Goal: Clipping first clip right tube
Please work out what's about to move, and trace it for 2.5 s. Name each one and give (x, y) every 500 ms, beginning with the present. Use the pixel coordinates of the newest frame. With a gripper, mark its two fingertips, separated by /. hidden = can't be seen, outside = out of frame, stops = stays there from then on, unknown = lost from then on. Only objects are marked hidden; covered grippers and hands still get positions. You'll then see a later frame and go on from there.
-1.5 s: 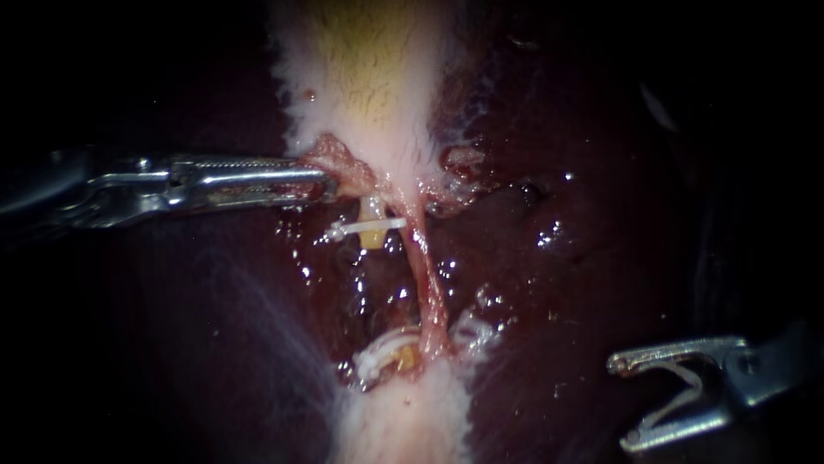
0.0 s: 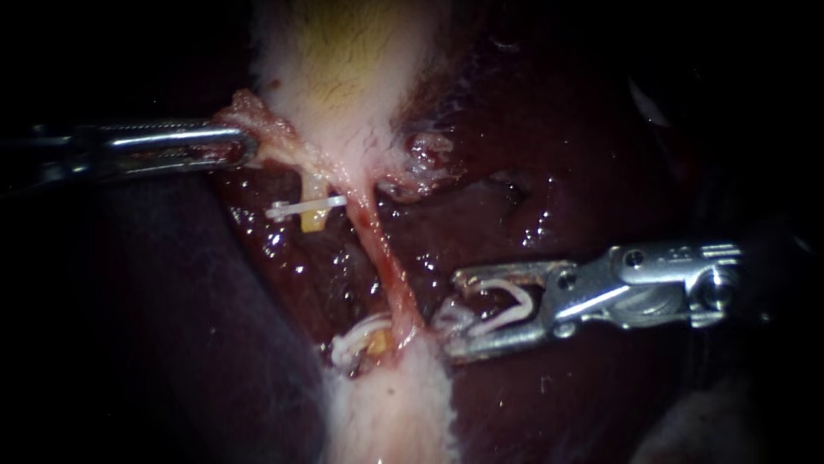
white surgical clip: (503, 303) (452, 288) (400, 285) (393, 307) (385, 356) (375, 335)
right gripper: (455, 277)/(445, 349) (414, 261)/(404, 327) (374, 254)/(348, 320) (357, 282)/(339, 347) (339, 335)/(333, 402) (326, 333)/(327, 349)

